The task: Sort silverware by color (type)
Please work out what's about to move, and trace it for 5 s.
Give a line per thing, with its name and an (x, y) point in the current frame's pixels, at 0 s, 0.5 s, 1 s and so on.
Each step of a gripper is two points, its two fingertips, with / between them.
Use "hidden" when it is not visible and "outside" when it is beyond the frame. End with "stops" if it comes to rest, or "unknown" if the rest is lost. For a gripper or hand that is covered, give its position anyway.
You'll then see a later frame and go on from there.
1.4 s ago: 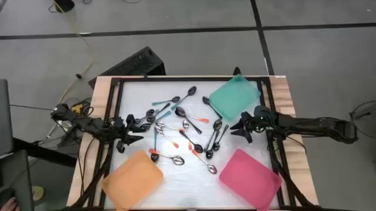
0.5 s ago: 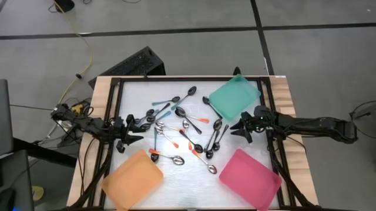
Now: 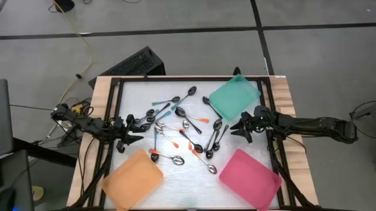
robot's left gripper: (146, 132)/(144, 138) (146, 132)/(144, 138) (146, 130)/(144, 135) (146, 129)/(144, 134) (145, 121)/(144, 126) (135, 109)/(135, 113) (143, 99)/(145, 104) (156, 82)/(159, 87) (160, 85)/(162, 89) (165, 92)/(167, 97) (167, 95)/(169, 100)
robot's right gripper: (230, 133)/(230, 129) (230, 133)/(230, 129) (230, 133)/(230, 129) (230, 133)/(229, 128) (228, 120)/(227, 116) (233, 107)/(231, 103) (226, 94)/(228, 89) (218, 96)/(221, 91) (215, 99)/(218, 94) (212, 102)/(215, 98) (209, 102)/(212, 98)

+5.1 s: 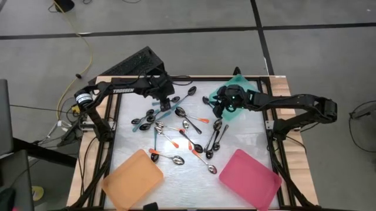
small teal-handled spoon: (167, 101) (167, 101) (167, 101) (167, 101) (169, 102) (170, 102) (172, 97) (183, 94) (190, 78) (180, 90) (178, 100)
robot's left gripper: (168, 97)/(169, 102) (169, 98)/(171, 106) (169, 95)/(172, 102) (171, 96)/(174, 103) (171, 101)/(173, 104) (172, 102)/(172, 102) (176, 96)/(176, 96) (189, 91)/(189, 91) (196, 73)/(196, 73) (179, 89)/(179, 89) (179, 99)/(179, 99)
robot's right gripper: (209, 102)/(212, 98) (209, 102)/(212, 97) (209, 102)/(212, 97) (208, 102)/(212, 97) (208, 102)/(212, 97) (208, 102)/(212, 97) (208, 102)/(212, 97) (207, 106)/(209, 102) (201, 106)/(204, 101) (195, 107)/(196, 101) (182, 110)/(184, 100)

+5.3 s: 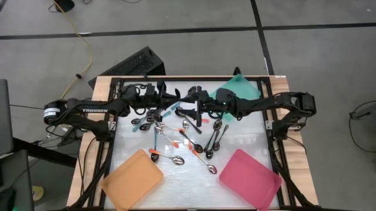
small teal-handled spoon: (178, 100) (179, 100) (188, 94) (198, 87) (210, 94) (222, 105) (224, 105) stops
robot's left gripper: (180, 98)/(180, 98) (180, 98)/(180, 98) (180, 97)/(180, 97) (181, 95)/(181, 102) (181, 99)/(182, 105) (181, 101)/(182, 106) (181, 103)/(182, 108) (181, 102)/(182, 107) (180, 103)/(181, 108) (172, 102)/(175, 107) (179, 117)/(181, 123)
robot's right gripper: (177, 110)/(178, 100) (175, 107)/(176, 99) (176, 103)/(176, 103) (196, 86)/(196, 86) (225, 90)/(225, 90) (228, 101)/(228, 101) (230, 107)/(230, 107) (228, 106)/(229, 105) (223, 102)/(228, 98) (220, 93)/(224, 90) (220, 97)/(223, 93)

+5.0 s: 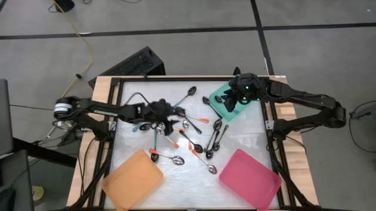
black spoon: (192, 142) (192, 142) (192, 142) (192, 142) (194, 138) (193, 131) (189, 122) (177, 113) (164, 112) (162, 118) (162, 122)
robot's left gripper: (179, 117)/(181, 123) (192, 126)/(192, 133) (194, 137)/(192, 143) (191, 140)/(190, 143) (192, 139)/(192, 139) (195, 135)/(195, 135) (193, 127)/(193, 127) (173, 111)/(173, 111) (166, 112)/(166, 112) (164, 122)/(164, 122) (164, 122)/(164, 122)
robot's right gripper: (220, 97)/(223, 93) (219, 100)/(223, 96) (219, 100)/(223, 96) (219, 100)/(223, 96) (219, 100)/(223, 96) (219, 100)/(223, 96) (216, 101)/(219, 96) (205, 105)/(207, 98) (181, 107)/(183, 99) (180, 119)/(178, 106) (169, 121)/(167, 108)

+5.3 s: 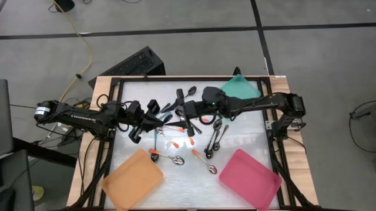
black spoon: (162, 123) (162, 123) (163, 120) (165, 117) (160, 127) (154, 141) (142, 154) (137, 165) (139, 170) stops
robot's left gripper: (163, 123)/(163, 123) (163, 123)/(163, 123) (164, 123)/(164, 123) (166, 118)/(166, 118) (160, 97)/(160, 98) (122, 85)/(121, 86) (105, 81)/(104, 83) (110, 83)/(109, 85) (112, 84)/(112, 85) (114, 84)/(113, 86) (116, 85)/(115, 87)
robot's right gripper: (165, 125)/(161, 112) (167, 126)/(163, 113) (166, 122)/(164, 114) (164, 117)/(164, 117) (164, 119)/(164, 118) (149, 137)/(149, 137) (126, 155)/(126, 154) (129, 164)/(129, 163) (131, 168)/(131, 168) stops

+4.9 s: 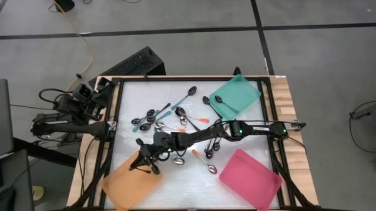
black spoon: (139, 169) (131, 170) (130, 174) (130, 177) stops
robot's left gripper: (115, 85)/(115, 87) (116, 85)/(115, 87) (123, 88)/(122, 90) (131, 91)/(131, 93) (147, 100)/(148, 102) (164, 110)/(164, 113) (177, 121)/(176, 128) (178, 137)/(176, 145) (175, 148)/(172, 155) (174, 152)/(171, 158) (175, 152)/(171, 158)
robot's right gripper: (131, 168)/(130, 166) (131, 167)/(130, 163) (131, 156)/(129, 151) (171, 133)/(169, 128) (206, 149)/(205, 144) (218, 157)/(218, 152) (215, 154)/(215, 149) (214, 154)/(214, 149) stops

